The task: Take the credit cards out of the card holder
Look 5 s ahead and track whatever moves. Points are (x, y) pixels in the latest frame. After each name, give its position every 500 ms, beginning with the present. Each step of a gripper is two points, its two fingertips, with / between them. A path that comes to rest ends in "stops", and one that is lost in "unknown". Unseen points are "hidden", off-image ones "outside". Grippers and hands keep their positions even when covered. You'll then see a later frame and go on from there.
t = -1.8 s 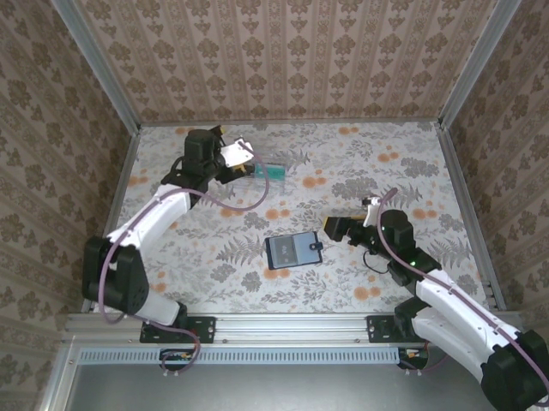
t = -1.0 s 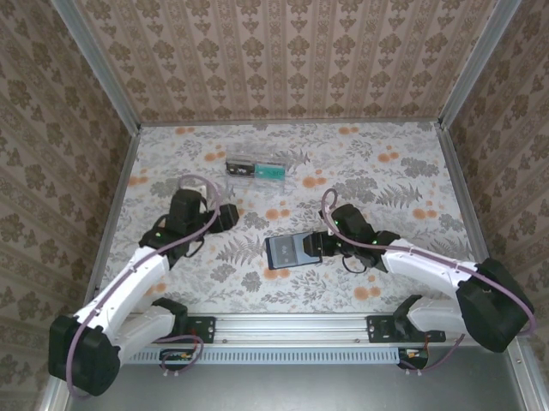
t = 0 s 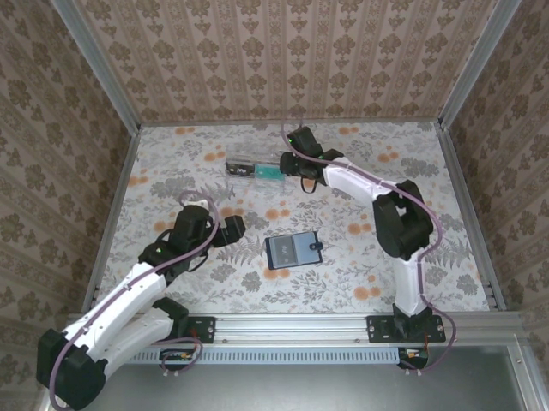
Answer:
clear acrylic card stand: (256, 172) (256, 172) (256, 170) (258, 179) (257, 186) (256, 194) stops
teal card: (269, 171) (269, 171) (272, 173) (273, 182) (272, 190) (271, 197) stops
black VIP card: (240, 169) (240, 169) (242, 174) (243, 183) (241, 191) (240, 199) stops
robot's left gripper: (212, 230)/(239, 223) (211, 230)/(238, 223) (210, 229)/(237, 222) (210, 229)/(236, 222) (210, 230)/(236, 223) (231, 239)/(249, 235) (260, 251)/(269, 248) (269, 252)/(278, 249) (272, 251)/(282, 249) (274, 252)/(283, 250) (276, 254)/(285, 252)
robot's right gripper: (285, 165)/(294, 165) (285, 162)/(292, 163) (288, 162)/(288, 162) (288, 171)/(288, 171) (285, 188)/(288, 188) (297, 189)/(305, 189) (303, 234)/(307, 234) (315, 246)/(320, 246) stops

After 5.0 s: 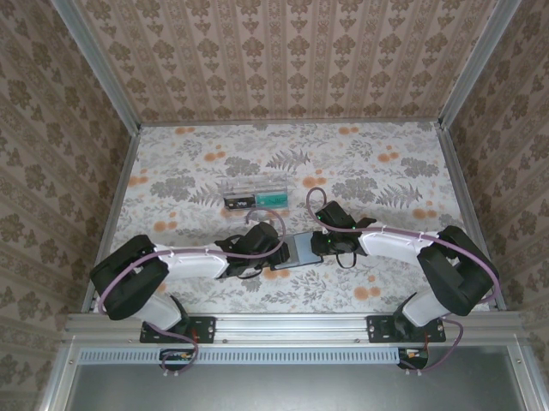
black VIP card: (286, 251) (286, 251) (286, 251) (287, 250) (289, 249) (292, 248) (293, 248) (293, 248) (296, 247) (298, 245) (305, 240)
robot's left gripper: (276, 254)/(285, 252) (283, 250)/(294, 248) (276, 251)/(288, 248) (275, 254)/(288, 252) (281, 253)/(295, 251) (284, 249)/(307, 247) (276, 247)/(297, 244) (278, 252)/(279, 252) stops
robot's right gripper: (315, 246)/(320, 246) (314, 246)/(319, 245) (316, 245)/(325, 244) (319, 250)/(328, 249) (319, 250)/(327, 249) (319, 249)/(328, 249) (325, 238)/(334, 238) (302, 245)/(307, 246) (298, 249)/(302, 250) (300, 247)/(300, 247) (320, 240)/(320, 240)

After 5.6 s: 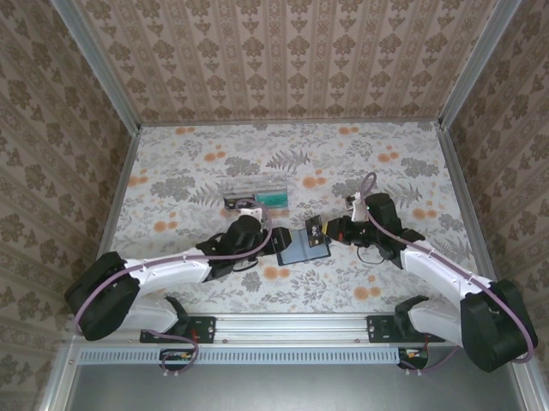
black VIP card: (315, 231) (305, 216) (303, 215) (298, 215) (293, 216) (264, 212) (244, 205) (240, 204) (240, 202) hidden hidden
robot's left gripper: (276, 237)/(289, 235) (285, 220)/(292, 218) (293, 220)/(297, 218) (297, 219)/(298, 219) (289, 220)/(289, 220) (254, 212)/(254, 212) (246, 219)/(246, 219) (235, 216)/(235, 216) (239, 207)/(239, 208) stops
robot's right gripper: (323, 230)/(323, 230) (315, 216)/(315, 216) (314, 215)/(314, 215) (313, 216)/(313, 216) (314, 217)/(326, 224) (317, 221)/(335, 222) (321, 224)/(340, 223) stops

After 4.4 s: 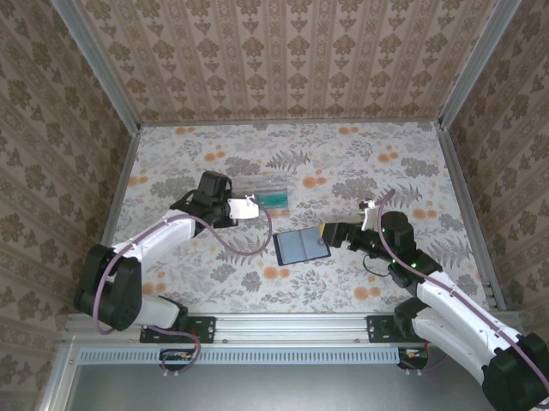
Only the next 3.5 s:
robot's left gripper: (236, 207)/(236, 207) (237, 205)/(237, 205) (237, 203)/(237, 203) (238, 204)/(238, 204) (237, 196)/(238, 208) (231, 177)/(242, 207) (179, 191)/(213, 196) (144, 212)/(175, 204)
robot's right gripper: (320, 227)/(339, 226) (320, 227)/(338, 227) (319, 227)/(338, 226) (319, 227)/(338, 226) (319, 227)/(337, 226) (319, 227)/(338, 226) (338, 211)/(365, 216) (370, 190)/(403, 194)

